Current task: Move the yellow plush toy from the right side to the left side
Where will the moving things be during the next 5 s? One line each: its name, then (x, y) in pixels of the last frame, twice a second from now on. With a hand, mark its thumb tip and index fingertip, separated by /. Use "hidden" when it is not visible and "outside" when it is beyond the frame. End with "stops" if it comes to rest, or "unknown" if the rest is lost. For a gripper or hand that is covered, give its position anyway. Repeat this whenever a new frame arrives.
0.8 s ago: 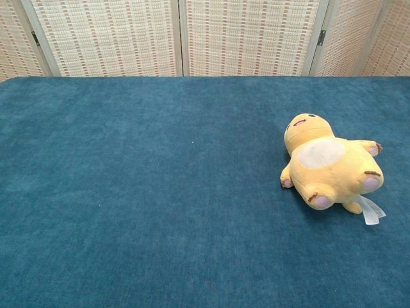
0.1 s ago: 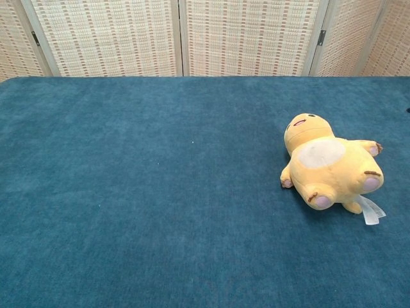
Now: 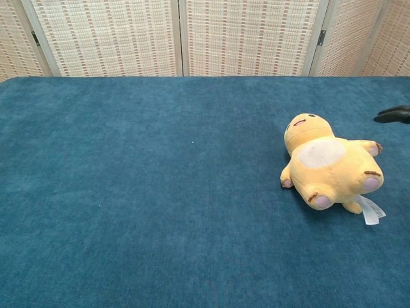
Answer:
yellow plush toy: (330, 163) (328, 163) (299, 140) (203, 156) (180, 172) (180, 177) (180, 178) (180, 178) (180, 178) (176, 179) (129, 160)
right robot hand: (409, 185)/(375, 119) (358, 189)/(321, 136) (326, 162)/(295, 114) (231, 173)/(199, 128) (204, 187)/(166, 131) (236, 190)/(190, 112) outside outside outside outside outside
left robot hand: outside outside outside outside outside outside outside (135, 209)/(175, 117) (167, 214)/(207, 136) (180, 206)/(201, 160) (137, 176)/(146, 140)

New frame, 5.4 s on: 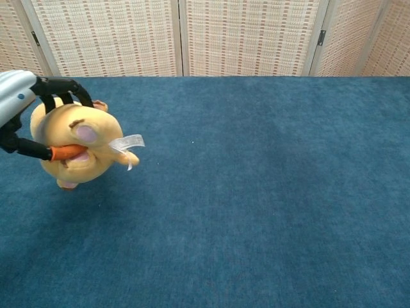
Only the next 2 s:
yellow plush toy: (78, 140) (64, 165) (69, 179) (70, 173) (69, 173)
left robot hand: (86, 148)/(92, 110) (72, 176)/(86, 134) (74, 193)/(98, 139) outside outside

